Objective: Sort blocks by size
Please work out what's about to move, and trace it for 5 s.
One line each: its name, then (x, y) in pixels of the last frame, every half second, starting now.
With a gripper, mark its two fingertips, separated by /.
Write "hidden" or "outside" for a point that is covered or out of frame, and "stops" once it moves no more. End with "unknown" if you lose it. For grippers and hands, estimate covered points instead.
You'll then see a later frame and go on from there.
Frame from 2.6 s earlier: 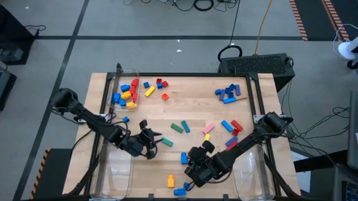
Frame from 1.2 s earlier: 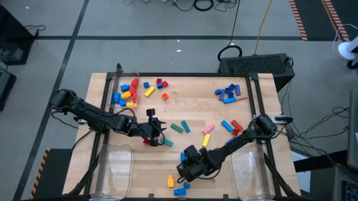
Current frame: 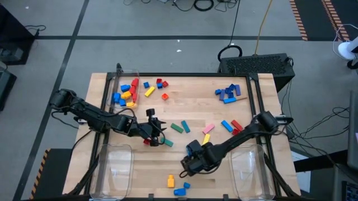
blue studded block: (190, 152) (186, 149) (182, 146) (178, 143) (175, 146) (173, 148) (167, 136) (159, 115) (150, 93) (140, 91) (130, 89)
robot's left gripper: (166, 123)/(167, 128) (166, 124)/(167, 128) (167, 128)/(167, 133) (171, 133)/(169, 143) (176, 139)/(173, 150) (175, 145)/(173, 152) (176, 139)/(174, 146) (168, 113)/(170, 119) (149, 91)/(153, 95) (131, 86)/(136, 88) (124, 87)/(130, 89)
robot's right gripper: (187, 157)/(196, 151) (187, 153)/(193, 149) (188, 152)/(190, 150) (179, 146)/(181, 143) (174, 149)/(177, 145) (173, 151)/(175, 147) (176, 156)/(181, 148) (192, 143)/(196, 135) (184, 135)/(187, 127) (179, 130)/(181, 122) (177, 130)/(179, 122)

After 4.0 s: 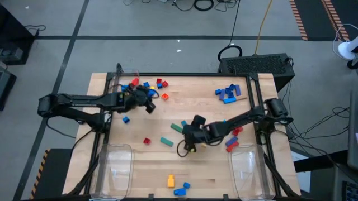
blue studded block: (150, 93) (140, 91) (130, 89) (128, 91) (129, 94) (130, 97) stops
robot's left gripper: (149, 91)/(153, 95) (131, 86)/(136, 88) (124, 87)/(130, 89) (131, 89)/(139, 93) (147, 103)/(151, 112) (158, 138)/(156, 150) (161, 137)/(160, 149) (160, 137)/(160, 148) (160, 137)/(160, 148) (160, 132)/(161, 144) (160, 135)/(161, 147)
robot's right gripper: (184, 135)/(187, 127) (179, 130)/(181, 122) (177, 130)/(179, 122) (176, 139)/(176, 131) (177, 157)/(174, 148) (180, 167)/(177, 158) (172, 181)/(169, 172) (174, 188)/(171, 181) (185, 167)/(183, 161) (187, 162)/(184, 155) (187, 165)/(181, 156)

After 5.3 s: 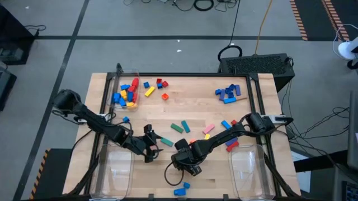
yellow studded block: hidden hidden hidden (162, 146) (162, 142) (158, 126) (139, 102) (130, 92) hidden hidden hidden
robot's left gripper: (163, 139)/(164, 150) (165, 144)/(164, 155) (165, 139)/(166, 150) (167, 139)/(168, 149) (167, 142)/(168, 147) (157, 119)/(160, 124) (134, 95)/(138, 98) (127, 92)/(132, 93) (122, 91)/(130, 93) (122, 90)/(132, 94) (130, 91)/(139, 96)
robot's right gripper: (185, 162)/(182, 157) (177, 151)/(176, 147) (170, 147)/(170, 142) (168, 146)/(167, 142) (170, 147)/(170, 141) (179, 149)/(180, 142) (178, 152)/(179, 144) (180, 148)/(180, 140) (181, 143)/(182, 136) (186, 142)/(186, 135) (193, 130)/(194, 123)

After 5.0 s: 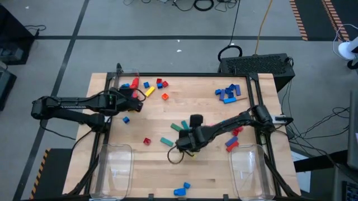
robot's left gripper: (129, 91)/(139, 96) (137, 85)/(146, 92) (138, 79)/(147, 87) (141, 75)/(149, 82) (140, 76)/(148, 83) (140, 76)/(148, 83) (151, 87)/(157, 96) (165, 120)/(166, 131) (166, 144)/(165, 156) (166, 149)/(165, 160) (166, 148)/(165, 159)
robot's right gripper: (193, 132)/(193, 124) (206, 102)/(208, 95) (213, 89)/(217, 84) (215, 94)/(219, 90) (214, 91)/(220, 86) (214, 98)/(219, 93) (202, 119)/(204, 111) (188, 148)/(187, 139) (188, 186)/(183, 177) (186, 198)/(180, 189) (185, 199)/(179, 192)

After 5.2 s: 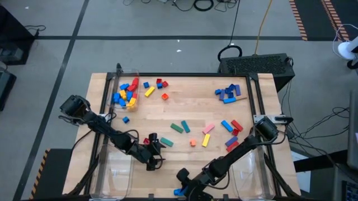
blue studded block: (180, 192) (180, 192) (179, 188) (177, 169) (177, 160) (177, 159) (174, 157) (171, 154) (167, 150) (156, 126) (144, 103)
robot's left gripper: (166, 148)/(165, 159) (166, 148)/(165, 159) (167, 146)/(166, 157) (166, 145)/(165, 156) (165, 144)/(165, 155) (166, 146)/(166, 157) (168, 148)/(168, 159) (168, 146)/(168, 157) (169, 143)/(169, 152) (166, 134)/(167, 139) (135, 95)/(140, 98)
robot's right gripper: (184, 197)/(179, 190) (181, 192)/(180, 191) (183, 195)/(183, 195) (178, 177)/(178, 177) (180, 164)/(180, 161) (179, 164)/(178, 152) (179, 159)/(179, 155) (173, 155)/(173, 151) (170, 152)/(170, 148) (169, 141)/(170, 136) (169, 129)/(170, 124)

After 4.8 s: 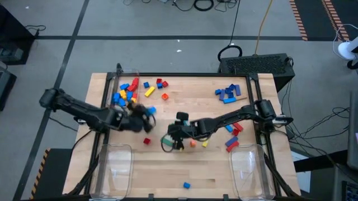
blue studded block: (150, 111) (134, 91) (127, 86) (128, 90) (129, 94) stops
robot's left gripper: (150, 108)/(153, 112) (124, 89)/(130, 90) (118, 87)/(124, 88) (125, 82)/(131, 85) (143, 75)/(147, 80) (145, 77)/(148, 82) (145, 79)/(146, 85) (150, 80)/(150, 86) (149, 80)/(149, 86) (147, 80)/(146, 86) (146, 83)/(145, 89)
robot's right gripper: (170, 132)/(171, 128) (168, 120)/(169, 115) (167, 106)/(168, 102) (169, 104)/(170, 99) (175, 109)/(176, 105) stops

